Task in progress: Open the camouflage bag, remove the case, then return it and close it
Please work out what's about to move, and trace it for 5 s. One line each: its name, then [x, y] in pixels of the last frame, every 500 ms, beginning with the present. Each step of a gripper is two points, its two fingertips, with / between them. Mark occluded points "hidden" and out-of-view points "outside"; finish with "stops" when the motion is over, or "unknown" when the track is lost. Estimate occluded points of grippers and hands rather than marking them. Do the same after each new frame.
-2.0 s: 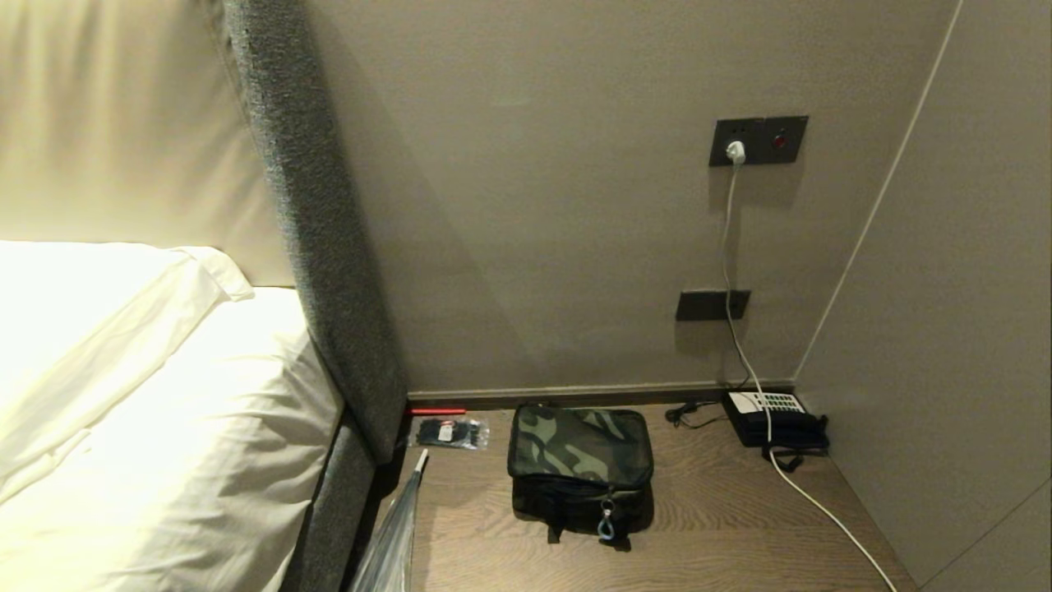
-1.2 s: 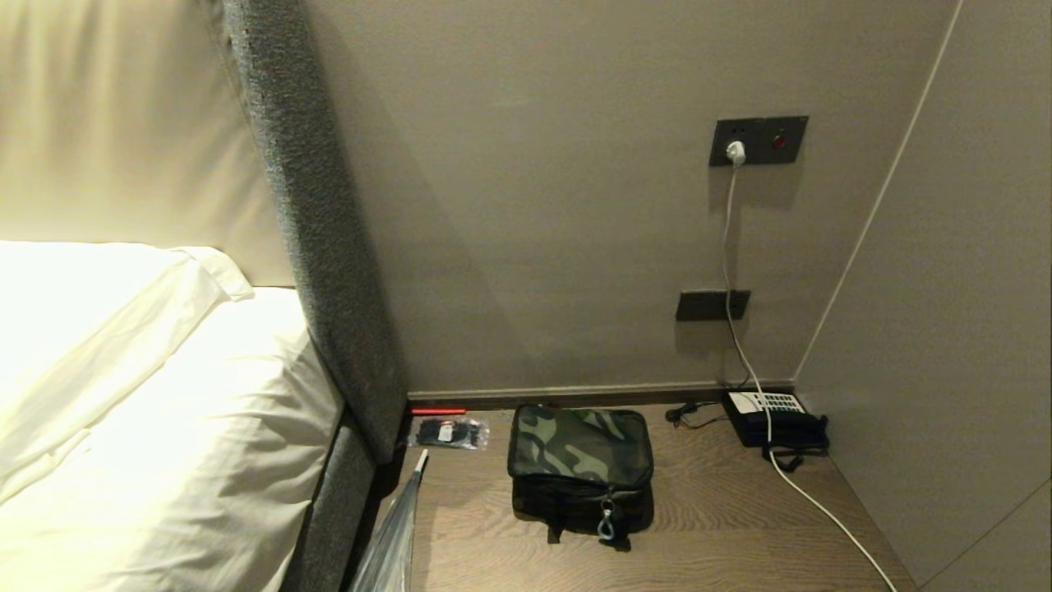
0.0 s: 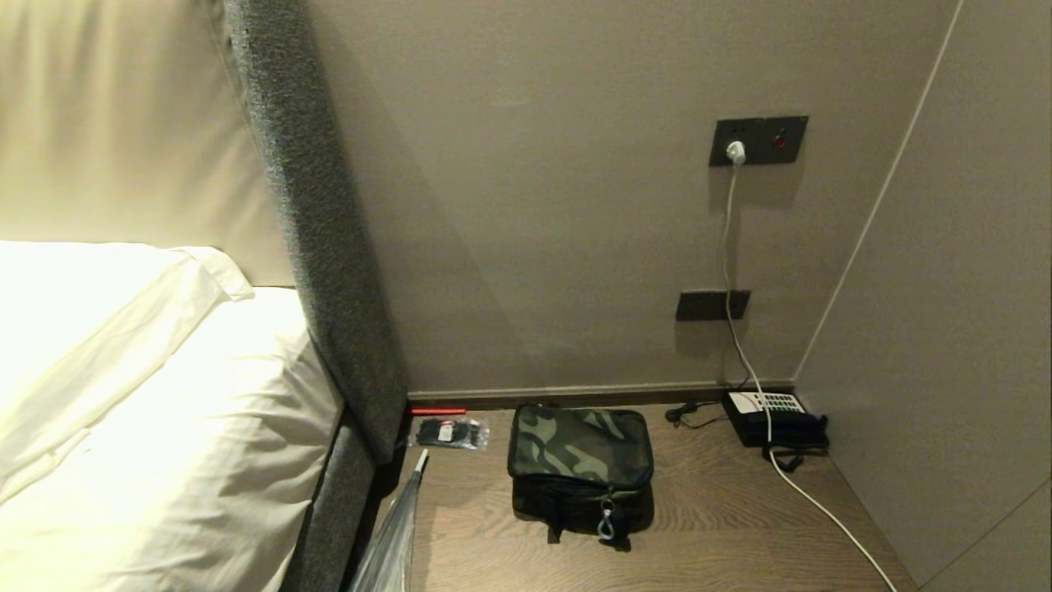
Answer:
camouflage bag: [582, 470] [582, 470] [582, 469] [582, 460] [583, 436] [583, 411] [584, 387] [586, 363] [588, 343] [580, 337] [549, 337]
zipper pull with key ring and blue clip: [607, 520] [607, 520] [607, 519] [607, 512] [607, 490] [608, 468] [609, 447] [612, 427] [615, 411] [607, 406] [578, 406]

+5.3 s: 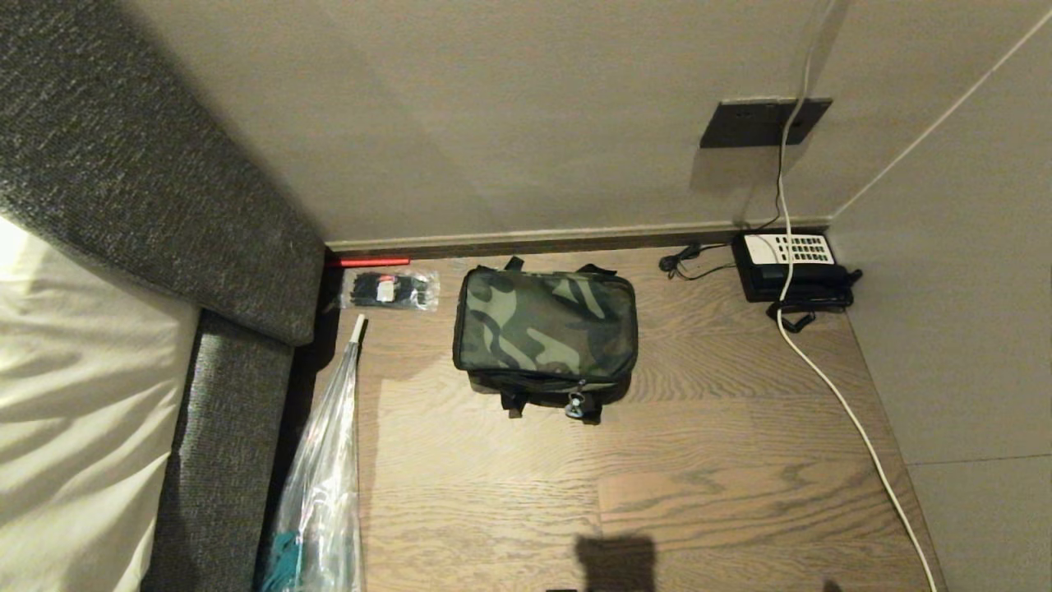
camouflage bag: [544, 337] [544, 337] [545, 343] [545, 350] [546, 353] [547, 338] [547, 322] [547, 307] stops

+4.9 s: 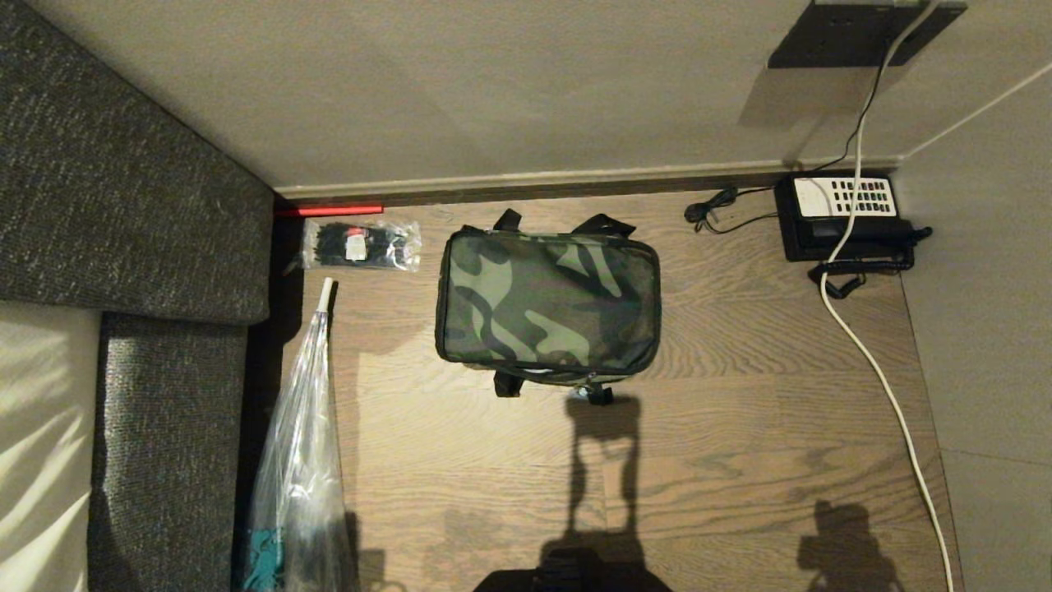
camouflage bag: [547, 306] [547, 306] [547, 306] [549, 291] [551, 278] stops
zipper pull with key ring and blue clip: [580, 391] [580, 391] [580, 391] [583, 380] [586, 372] stops
robot's right gripper: outside outside outside outside outside outside outside outside [998, 503]/[1000, 503] [805, 467]/[806, 467] [736, 412]/[737, 413]

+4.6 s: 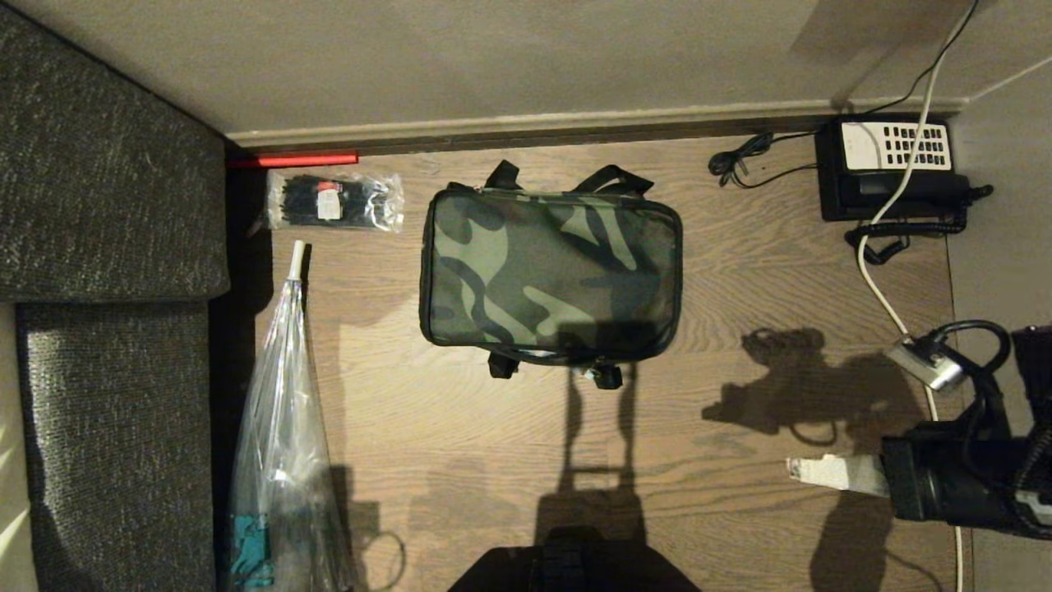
robot's right gripper: [789, 467]/[790, 467] [722, 401]/[723, 401] [642, 388]/[662, 390] [585, 395]/[628, 394] [556, 400]/[607, 395] [552, 382]/[607, 376] [556, 364]/[611, 359] [557, 385]/[611, 378] [548, 381]/[601, 373] [545, 374]/[597, 366] [549, 377]/[583, 371]

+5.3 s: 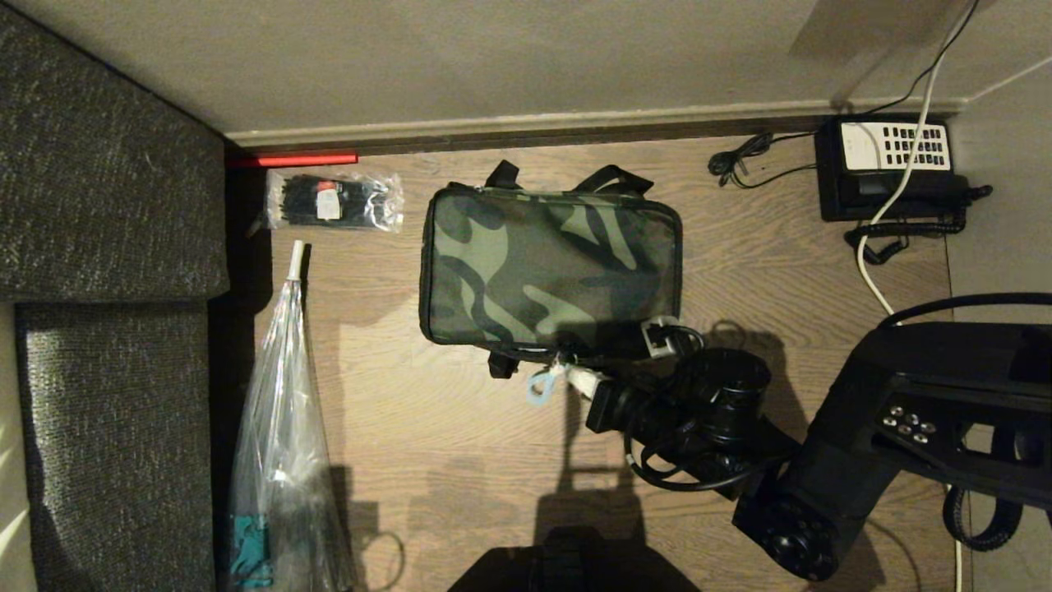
zipper pull with key ring and blue clip: [549, 378] [564, 383] [585, 385] [607, 386] [628, 388] [643, 374] [661, 369] [681, 356] [705, 345] [702, 328] [699, 311]
robot's right gripper: [562, 375]/[566, 374] [568, 380]/[570, 380] [590, 404]/[591, 404] [619, 393]/[620, 393] [641, 394]/[642, 393] [663, 376]/[664, 376] [686, 368]/[686, 368] [705, 353]/[706, 353] [729, 337]/[730, 337] [722, 311]/[723, 311] [713, 294]/[713, 294]

